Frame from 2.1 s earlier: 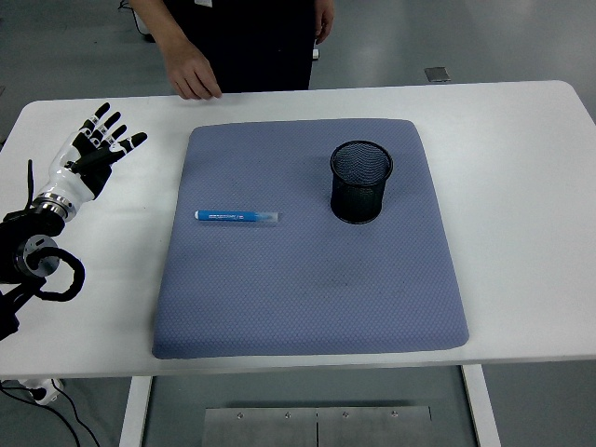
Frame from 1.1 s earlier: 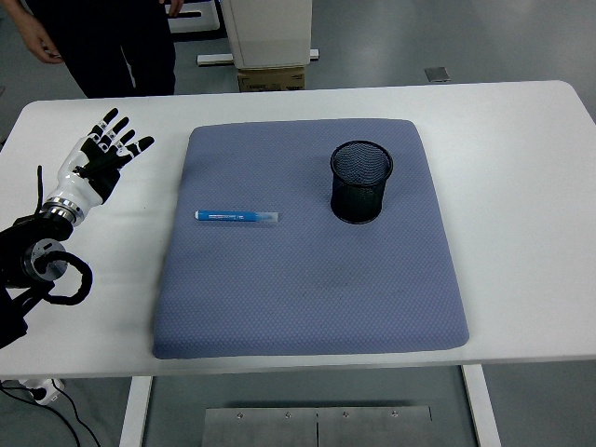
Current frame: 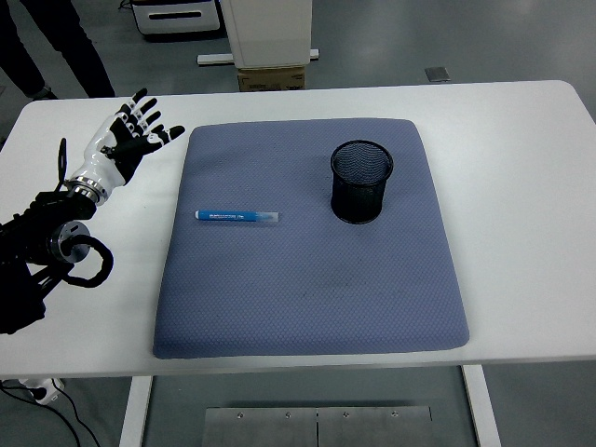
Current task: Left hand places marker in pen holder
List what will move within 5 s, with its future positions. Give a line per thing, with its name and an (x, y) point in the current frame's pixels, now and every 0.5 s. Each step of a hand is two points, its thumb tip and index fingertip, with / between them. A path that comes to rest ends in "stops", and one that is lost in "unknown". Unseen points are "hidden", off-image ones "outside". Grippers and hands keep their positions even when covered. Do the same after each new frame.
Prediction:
black and white robot hand: (183, 129)/(159, 114) (192, 97)/(167, 77) (231, 133)/(215, 91) (236, 192)/(248, 132) (228, 216)/(269, 162) (220, 232)/(269, 185) (224, 241)/(269, 195) (226, 242)/(270, 196) (230, 240)/(263, 209) (237, 236)/(256, 220) (238, 235)/(255, 223)

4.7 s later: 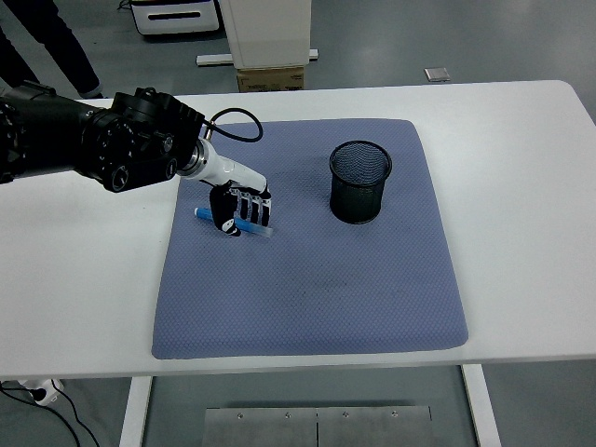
blue marker with clear cap: (234, 223) (234, 222) (234, 222) (234, 222) (235, 222) (231, 217) (231, 218) (232, 223) (230, 216) (236, 198) (275, 169)
black and white robot hand: (238, 234)/(254, 223) (238, 236)/(256, 223) (240, 234)/(256, 223) (243, 235)/(254, 225) (243, 235)/(249, 230) (241, 231)/(243, 229) (242, 232)/(244, 229) (240, 235)/(246, 232) (239, 229)/(246, 223) (246, 210)/(252, 202) (286, 180)/(292, 171)

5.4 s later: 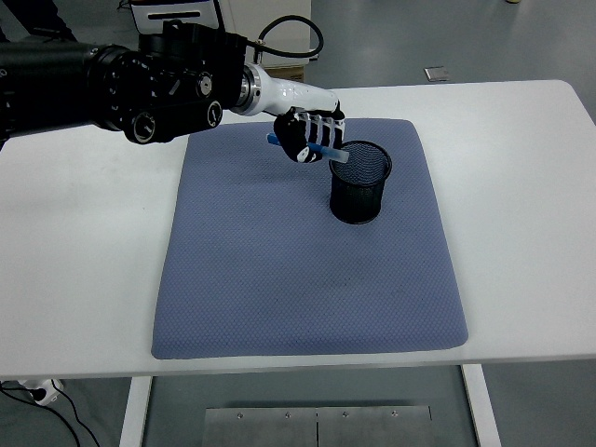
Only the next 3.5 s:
blue marker with clear cap: (308, 148) (368, 140) (391, 144) (385, 150) (371, 171) (365, 178) stops
black and white robot hand: (319, 157)/(325, 147) (375, 147)/(385, 134) (397, 146)/(406, 131) (397, 137)/(400, 111) (371, 117)/(362, 66) (285, 82)/(262, 34) (198, 77)/(164, 57) (170, 98)/(141, 87)

